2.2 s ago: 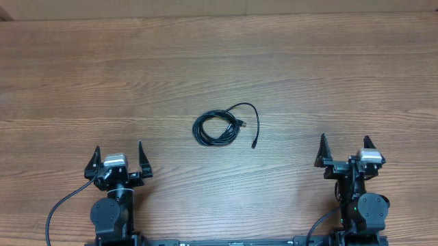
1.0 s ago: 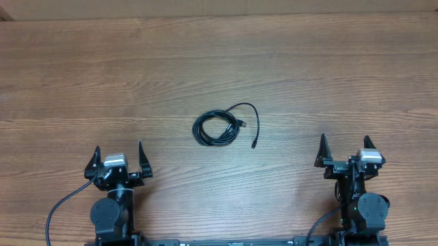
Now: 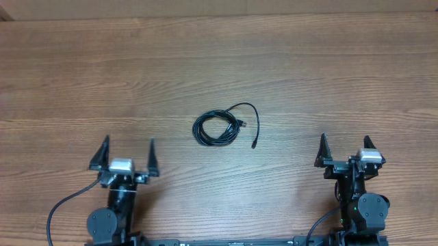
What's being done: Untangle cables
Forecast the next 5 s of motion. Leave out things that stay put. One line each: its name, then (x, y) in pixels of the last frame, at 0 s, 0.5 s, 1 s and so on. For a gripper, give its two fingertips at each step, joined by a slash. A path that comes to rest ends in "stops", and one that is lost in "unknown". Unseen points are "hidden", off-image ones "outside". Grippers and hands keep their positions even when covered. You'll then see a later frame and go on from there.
robot's left gripper: (112, 135)/(153, 140) (114, 141)/(164, 164) (116, 177)/(167, 202) (106, 190)/(152, 199) (130, 192)/(171, 210) (143, 182)/(178, 200) (149, 180)/(185, 207) stops
robot's right gripper: (325, 135)/(364, 137) (322, 132)/(360, 129) (338, 135)/(386, 127) (327, 145)/(370, 138) (306, 143)/(336, 137) (293, 115)/(321, 117) (264, 98)/(289, 97) (241, 98)/(270, 94) (239, 94)/(266, 99) (222, 109)/(247, 112) (236, 112)/(259, 101)

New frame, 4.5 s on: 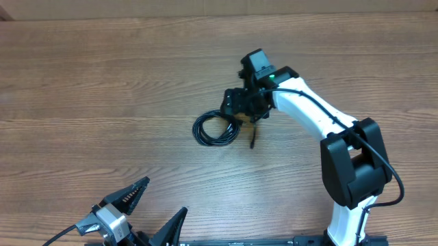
black cable bundle: (220, 126) (220, 126) (220, 126) (220, 126) (220, 126) (214, 130) (214, 124) (225, 119) (235, 126) (229, 140) (223, 155)
robot's left gripper: (149, 179)/(185, 208) (150, 179)/(185, 208) (150, 179)/(185, 208) (151, 180)/(186, 209) (152, 180)/(186, 209) (151, 180)/(186, 209) (151, 180)/(186, 209) (153, 170)/(186, 191) (142, 170)/(167, 173) (155, 163)/(186, 178) (165, 159)/(192, 180)
robot's right gripper: (222, 109)/(247, 112) (236, 112)/(259, 101) (235, 100)/(257, 85) (218, 120)/(240, 109) (219, 134)/(240, 123) (228, 125)/(228, 125) (225, 112)/(225, 112) (234, 98)/(234, 98) (247, 105)/(247, 105) (239, 123)/(239, 123) (237, 132)/(238, 132)

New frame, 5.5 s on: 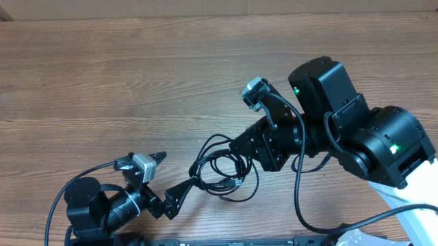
black cable bundle: (222, 169) (207, 176) (202, 175) (204, 171) (206, 172) (204, 167) (207, 168) (218, 146) (231, 154) (229, 155) (224, 152)
robot's left gripper: (166, 154)/(193, 179) (168, 154)/(192, 177) (180, 166)/(180, 166) (180, 166)/(180, 166) (180, 166)/(181, 166) (181, 159)/(181, 159) (186, 164)/(186, 164) (189, 166)/(189, 166) (190, 170)/(190, 170) (191, 171)/(191, 171) (185, 159)/(185, 159)
robot's right gripper: (234, 147)/(234, 146) (213, 161)/(213, 160) (217, 152)/(217, 152) (251, 118)/(251, 118) (250, 124)/(271, 114) (229, 159)/(240, 139) (233, 125)/(233, 125) (279, 87)/(279, 87) (340, 75)/(340, 75) (365, 62)/(387, 75) (275, 89)/(305, 75)

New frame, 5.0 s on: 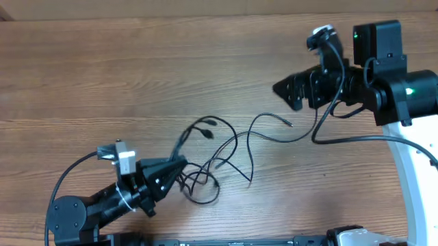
black cable bundle: (224, 152) (198, 137) (202, 127) (204, 120) (203, 119) (202, 118) (199, 119) (197, 118) (195, 113) (194, 109) (194, 107)
robot's left gripper: (185, 159)/(185, 159) (165, 114)/(165, 114) (177, 95)/(177, 95) (179, 97)/(179, 97) (179, 98)/(179, 98) (179, 98)/(179, 98) (179, 96)/(179, 96) (179, 94)/(179, 94) (176, 87)/(176, 87) (172, 79)/(172, 80) (172, 79)/(172, 79)
robot's right gripper: (275, 89)/(305, 75) (257, 113)/(267, 95) (229, 131)/(236, 105) (225, 133)/(235, 105) (227, 142)/(240, 125) (217, 144)/(228, 130) (210, 147)/(218, 136) (208, 154)/(216, 143) (207, 152)/(216, 140) (205, 148)/(212, 139) (204, 139)/(206, 138)

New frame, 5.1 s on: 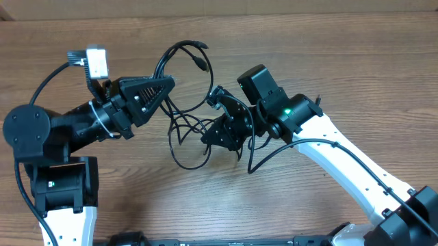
black cable bundle: (194, 107) (195, 105) (202, 101) (219, 100) (222, 104) (214, 109) (208, 113) (205, 116) (211, 111) (213, 110) (215, 110)
robot's left gripper: (173, 80)/(173, 80) (175, 85)/(175, 85) (176, 89)/(176, 89) (182, 103)/(182, 104) (183, 106)/(183, 106) (183, 109)/(183, 109) (177, 95)/(177, 95) (176, 92)/(176, 92) (190, 86)/(190, 86) (200, 84)/(200, 84) (199, 81)/(199, 81)
robot's right gripper: (204, 139)/(205, 138) (196, 130)/(196, 130) (202, 111)/(202, 111) (246, 61)/(246, 61) (255, 63)/(276, 71) (249, 102)/(262, 91) (255, 141)/(263, 108) (228, 163)/(227, 121) (219, 149)/(219, 115) (211, 154)/(208, 120) (207, 139)/(206, 126)

